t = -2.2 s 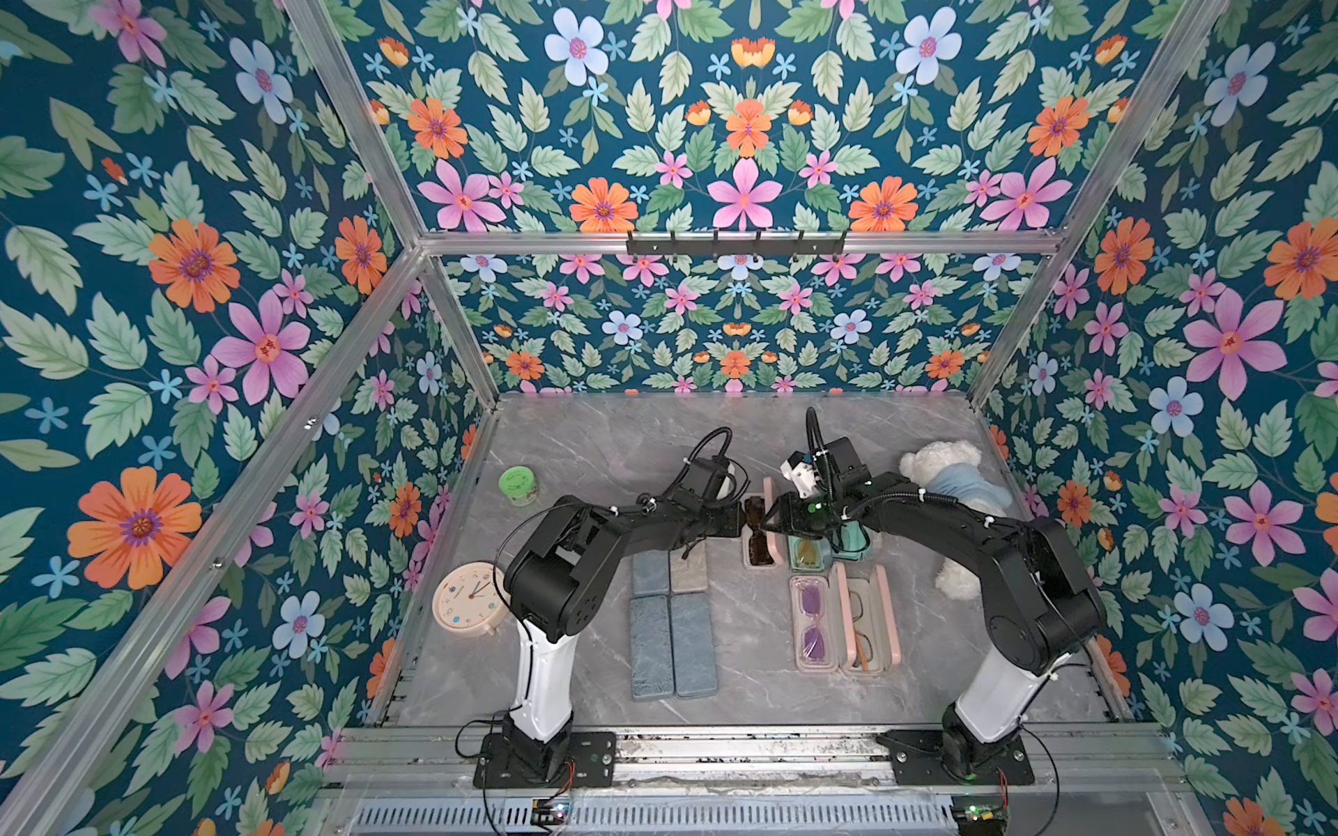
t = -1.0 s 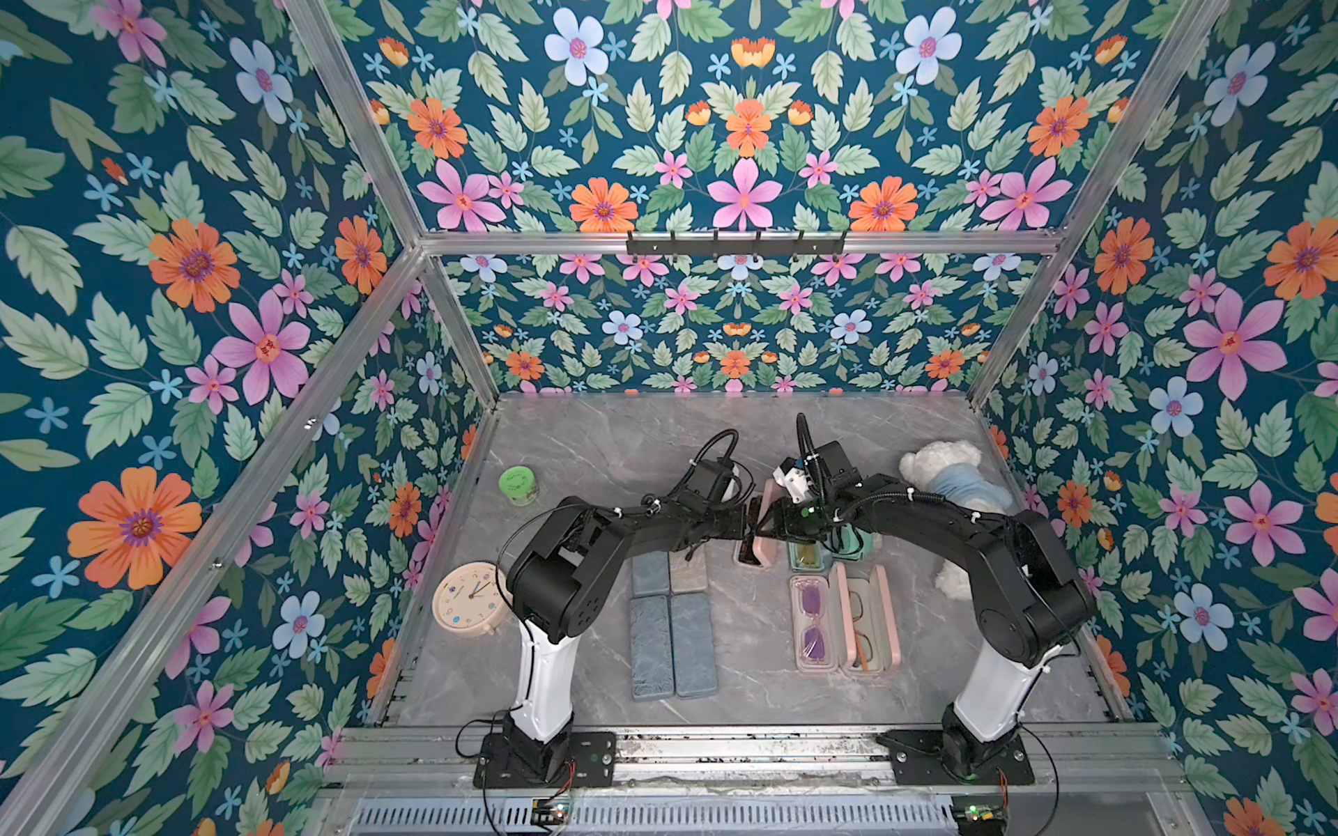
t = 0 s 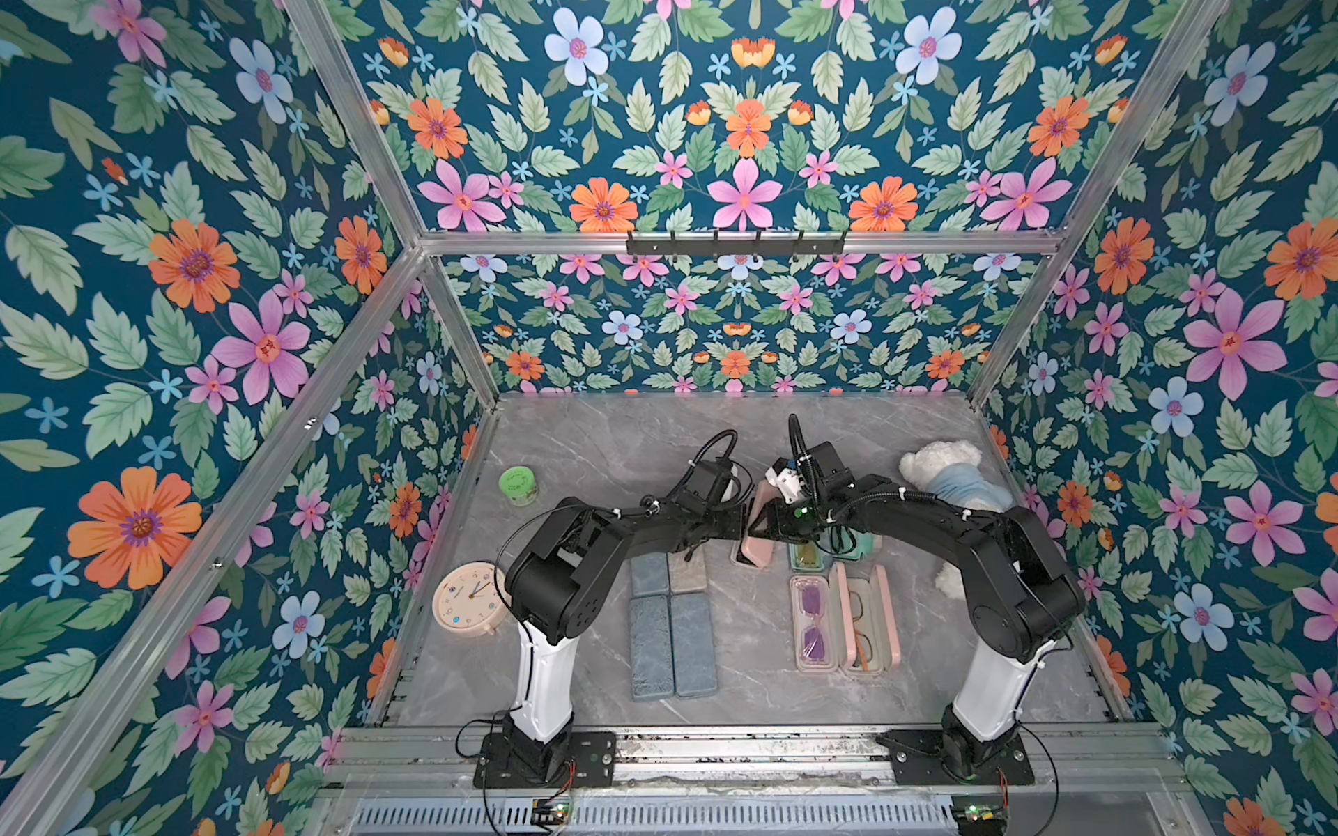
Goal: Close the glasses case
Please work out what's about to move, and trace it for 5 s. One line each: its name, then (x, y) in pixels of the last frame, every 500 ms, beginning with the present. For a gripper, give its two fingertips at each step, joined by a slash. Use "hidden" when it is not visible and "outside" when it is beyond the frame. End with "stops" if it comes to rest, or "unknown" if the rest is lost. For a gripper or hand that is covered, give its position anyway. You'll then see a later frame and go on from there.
robot's right gripper: (750, 532)/(764, 535) (747, 533)/(761, 535) (746, 534)/(760, 536) (746, 536)/(760, 538) (746, 537)/(761, 540) (745, 538)/(763, 540) (746, 529)/(775, 535) (742, 516)/(774, 527) (738, 505)/(770, 519) stops

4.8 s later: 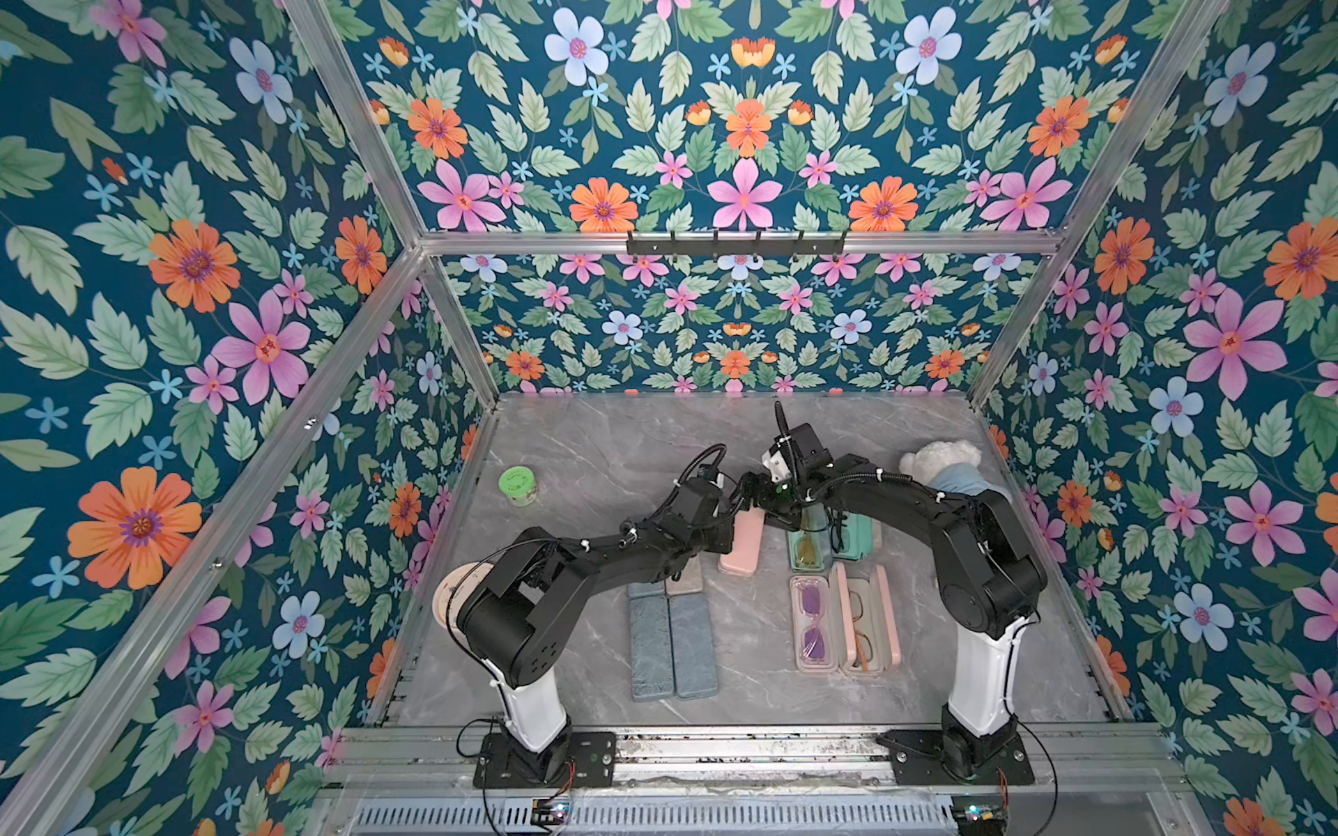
robot's left gripper: (726, 524)/(727, 524) (727, 525)/(728, 525) (727, 527)/(727, 527) (723, 528)/(727, 528) (708, 525)/(719, 526) (687, 508)/(701, 508) stops
robot's right gripper: (728, 503)/(762, 519) (729, 503)/(763, 517) (731, 509)/(762, 520) (732, 512)/(762, 521) (727, 510)/(756, 520) (745, 517)/(774, 526) (745, 519)/(774, 527) (730, 514)/(759, 522) (716, 515)/(745, 521) (709, 519)/(738, 525) (703, 522)/(736, 529)

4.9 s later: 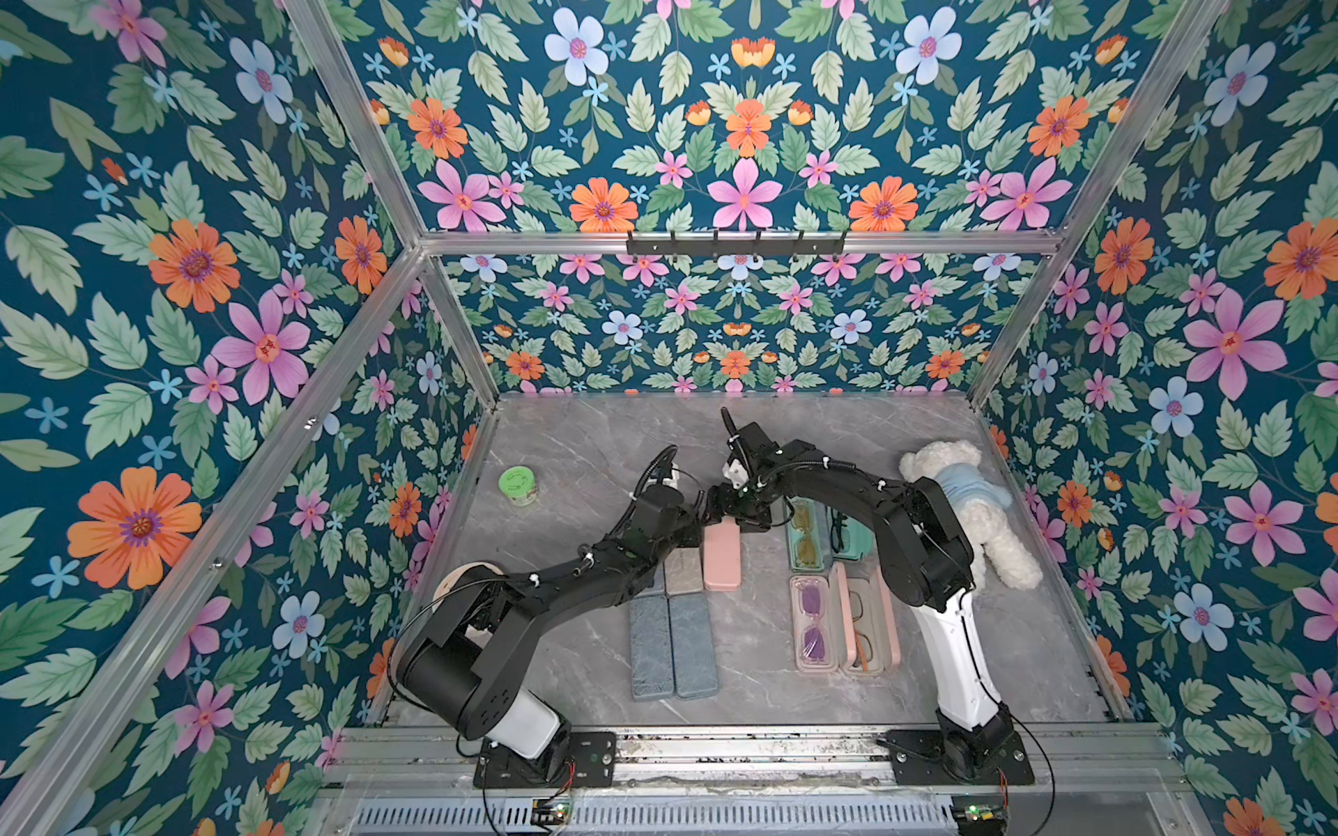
robot's left gripper: (682, 510)/(696, 509) (682, 509)/(696, 509) (691, 511)/(705, 511) (715, 518)/(732, 519) (741, 530)/(758, 532) (759, 545)/(773, 546) (769, 566)/(782, 568) (780, 577)/(792, 580) (784, 584)/(796, 588) (787, 597)/(799, 601) (790, 596)/(799, 600)
robot's right gripper: (704, 522)/(736, 529) (702, 514)/(738, 523) (719, 504)/(755, 514) (758, 508)/(794, 518) (797, 535)/(836, 544) (824, 575)/(866, 584) (828, 599)/(870, 608) (827, 604)/(867, 614) stops

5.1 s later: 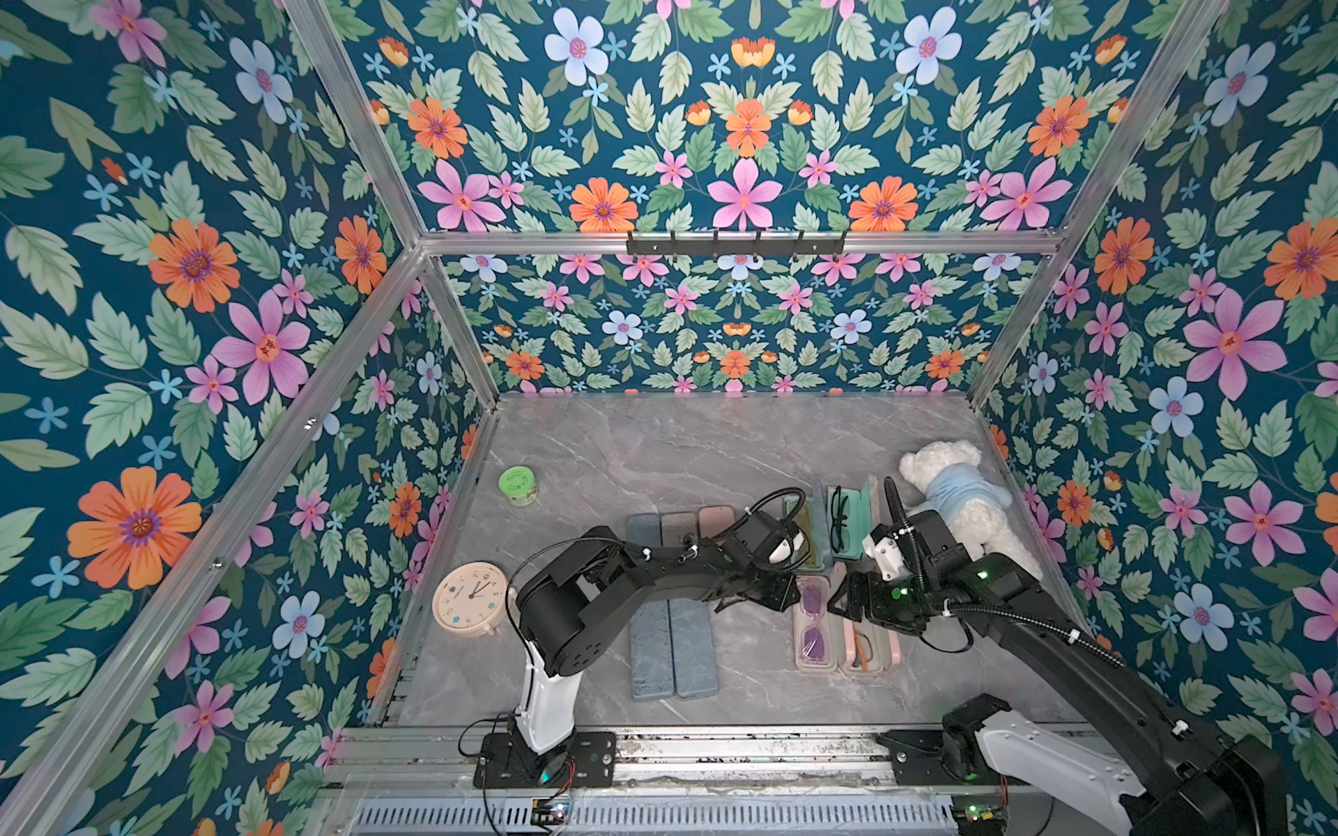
pink case with purple glasses: (820, 621) (815, 621) (797, 619) (791, 616) stops
robot's left gripper: (789, 595)/(798, 599) (787, 594)/(793, 596) (777, 587)/(780, 589) (770, 583)/(773, 584) stops
robot's right gripper: (828, 608)/(866, 618) (821, 606)/(857, 617) (813, 602)/(847, 613) (796, 604)/(829, 613) (798, 602)/(829, 609) (797, 610)/(828, 618) (801, 612)/(829, 619) (806, 618)/(820, 623) (804, 616)/(813, 619) stops

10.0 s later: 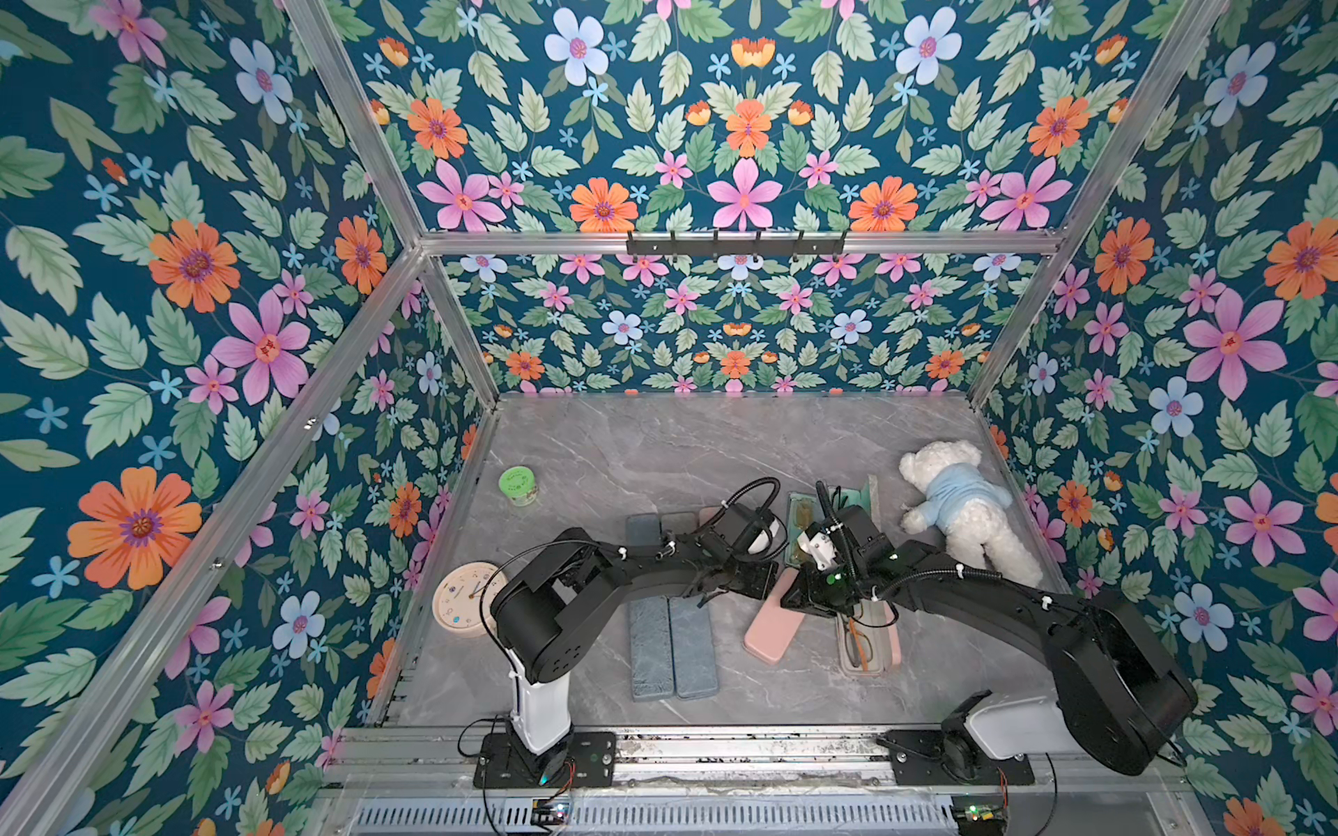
pink case with purple glasses: (780, 614) (781, 614) (782, 614) (782, 614) (780, 617) (778, 619) (765, 640) (746, 646) stops
robot's left gripper: (773, 583)/(773, 583) (772, 580)/(774, 581) (741, 552)/(760, 557) (708, 532)/(742, 537) (703, 528)/(738, 533) (704, 529)/(737, 534) (704, 531)/(737, 536) (704, 531)/(737, 536) (703, 522)/(737, 527) (729, 508)/(760, 511) (746, 509)/(767, 510)
robot's right gripper: (781, 604)/(788, 606) (778, 589)/(804, 598) (783, 593)/(820, 608) (761, 602)/(809, 614) (759, 612)/(806, 620) (755, 620)/(798, 622) (743, 652)/(784, 647) (719, 648)/(760, 643) (718, 612)/(767, 612) (781, 551)/(817, 565) (783, 544)/(811, 557)

